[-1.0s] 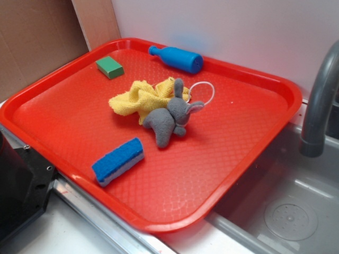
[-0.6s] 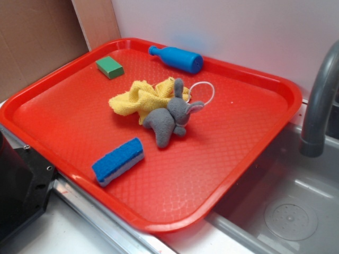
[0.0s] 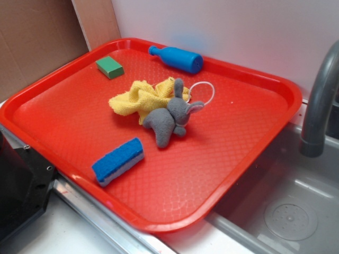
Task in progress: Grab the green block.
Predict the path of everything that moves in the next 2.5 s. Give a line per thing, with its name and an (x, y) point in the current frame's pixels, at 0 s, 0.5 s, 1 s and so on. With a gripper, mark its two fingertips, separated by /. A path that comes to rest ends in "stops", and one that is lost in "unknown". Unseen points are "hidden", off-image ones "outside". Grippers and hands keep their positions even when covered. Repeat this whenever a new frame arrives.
robot's right gripper: outside (28, 18)/(71, 1) (59, 41)/(93, 25) (83, 58)/(113, 45) (98, 68)/(123, 58) (102, 68)/(124, 61)

